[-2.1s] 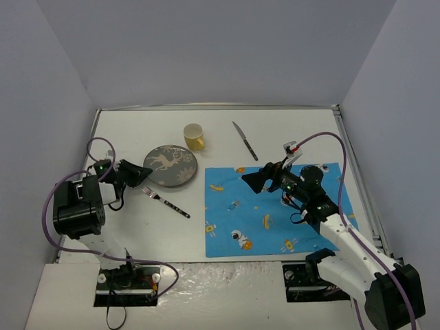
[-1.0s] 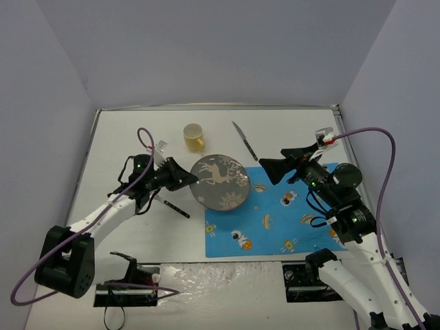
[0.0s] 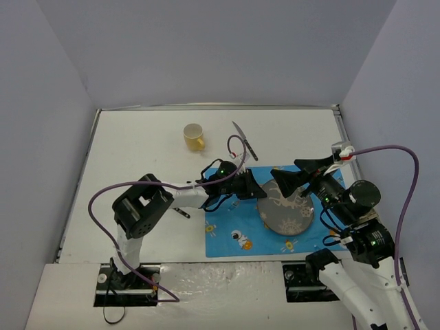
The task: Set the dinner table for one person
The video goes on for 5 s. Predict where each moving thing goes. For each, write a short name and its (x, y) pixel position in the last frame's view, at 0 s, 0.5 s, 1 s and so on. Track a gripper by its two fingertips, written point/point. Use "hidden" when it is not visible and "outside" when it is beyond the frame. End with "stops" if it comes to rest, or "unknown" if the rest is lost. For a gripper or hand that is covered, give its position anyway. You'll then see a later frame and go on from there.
robot's left gripper: (266, 195)/(267, 195) (268, 199)/(269, 199) (267, 202)/(270, 201) (254, 195)/(273, 194) (202, 163)/(226, 163) (165, 122)/(187, 124) (178, 129)/(191, 133) (185, 128)/(191, 130) (188, 131)/(190, 131) (183, 130)/(185, 131) (202, 133)/(204, 133)
robot's right gripper: (272, 169)/(294, 160) (273, 171)/(295, 161) (272, 173)/(294, 163) (273, 173)/(296, 164) (282, 170)/(308, 164) (271, 172)/(296, 166) (269, 172)/(294, 166) (268, 174)/(293, 167) (267, 174)/(291, 168) (250, 172)/(273, 163) (222, 172)/(241, 156)

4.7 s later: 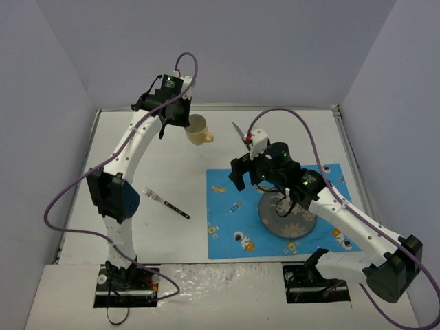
yellow mug: (198, 130) (205, 139) (212, 147) (213, 150) (238, 150) (270, 150) (310, 153) (328, 160) (331, 162) (332, 164) (332, 166)
robot's left gripper: (187, 124)/(189, 124) (199, 140)/(201, 140) (202, 142)/(204, 142) (203, 145)/(205, 146) (203, 145)/(210, 147) (164, 141)/(188, 144) (143, 173)/(168, 175) (135, 172)/(161, 173) stops
robot's right gripper: (231, 174)/(252, 160) (221, 165)/(240, 150) (221, 163)/(233, 152) (221, 162)/(229, 154) (225, 163)/(228, 161) (266, 165)/(269, 163) (316, 163)/(320, 162) (333, 170)/(337, 170) (335, 167)/(338, 167) (336, 171)/(339, 171) (337, 172)/(343, 172)

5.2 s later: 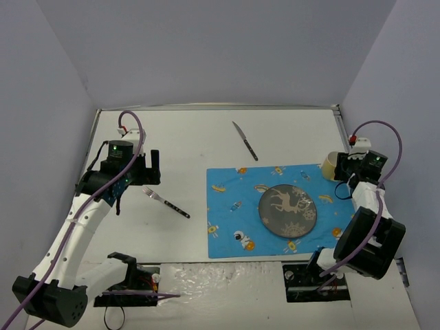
black-handled fork: (166, 202) (166, 202) (166, 202) (166, 202) (166, 202) (173, 204) (225, 208) (230, 211) stops
robot's left gripper: (132, 173)/(159, 174) (130, 174)/(157, 174) (134, 190)/(160, 183) (153, 205)/(174, 195) (162, 205)/(169, 200) (172, 203)/(175, 202) (227, 206)/(230, 206) (229, 211)/(232, 211) (228, 212)/(231, 212) (220, 210)/(235, 209) (176, 167)/(202, 164)
robot's right gripper: (337, 170)/(349, 170) (320, 144)/(346, 143) (268, 151)/(292, 146) (262, 167)/(285, 163) (263, 171)/(285, 166) (263, 173)/(284, 167) (272, 172)/(295, 169) (276, 174)/(301, 172) (276, 174)/(300, 172) (274, 174)/(298, 172) (260, 143)/(285, 140)

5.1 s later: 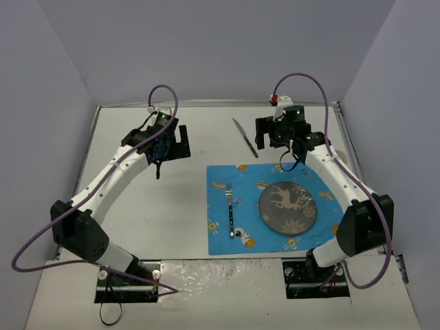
black-handled knife: (245, 140) (245, 140) (245, 140) (246, 140) (248, 139) (266, 143) (296, 161) (320, 188) (332, 205) (332, 209) (332, 209)
robot's left gripper: (159, 161)/(185, 157) (132, 165)/(159, 163) (132, 166)/(159, 165) (133, 167)/(160, 165) (134, 167)/(161, 166) (129, 165)/(156, 161) (119, 162)/(145, 155) (117, 162)/(144, 155) stops
robot's right gripper: (256, 143)/(279, 138) (245, 140)/(260, 134) (244, 142)/(251, 138) (244, 140)/(249, 138) (245, 141)/(247, 140) (263, 137)/(265, 136) (307, 162)/(310, 162) (335, 186)/(338, 186) (332, 206)/(335, 205) (331, 207)/(334, 207) (330, 209)/(333, 208)

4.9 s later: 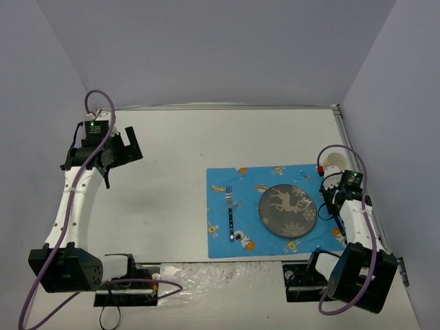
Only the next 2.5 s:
robot's right gripper: (330, 208)/(333, 207) (330, 210)/(333, 209) (330, 210)/(332, 209) (325, 211)/(335, 208) (332, 161)/(358, 155) (359, 146)/(403, 152)

